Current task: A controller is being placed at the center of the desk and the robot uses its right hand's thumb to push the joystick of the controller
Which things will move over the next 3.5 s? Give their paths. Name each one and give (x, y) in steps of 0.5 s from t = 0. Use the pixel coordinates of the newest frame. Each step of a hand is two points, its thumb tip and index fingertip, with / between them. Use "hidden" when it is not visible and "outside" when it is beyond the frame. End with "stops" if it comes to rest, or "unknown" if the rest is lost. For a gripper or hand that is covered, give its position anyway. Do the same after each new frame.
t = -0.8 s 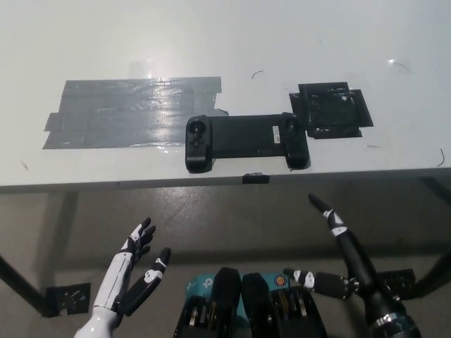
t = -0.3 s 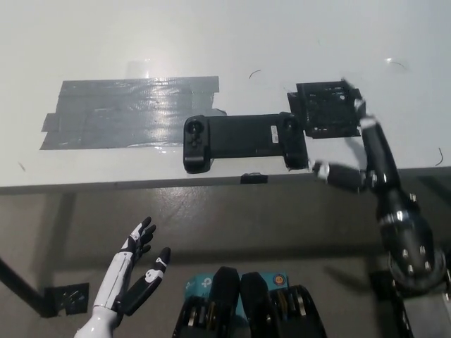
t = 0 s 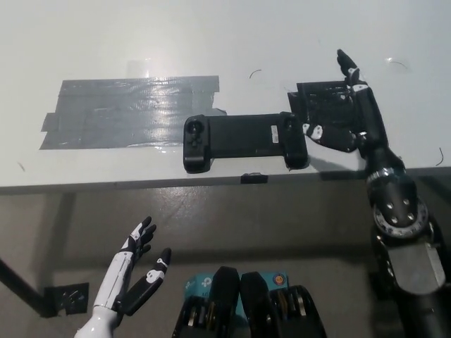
left robot hand: (168, 249)/(149, 218) (166, 249)/(149, 215) (165, 245)/(150, 211) (164, 243)/(150, 208) (163, 239)/(150, 204) (162, 235)/(149, 201) stops
right robot hand: (297, 125)/(340, 50) (281, 125)/(320, 67) (286, 118)/(322, 76) (317, 88)/(344, 54) (304, 138)/(352, 70) (292, 228)/(334, 155) (287, 244)/(323, 174) (285, 242)/(317, 173)

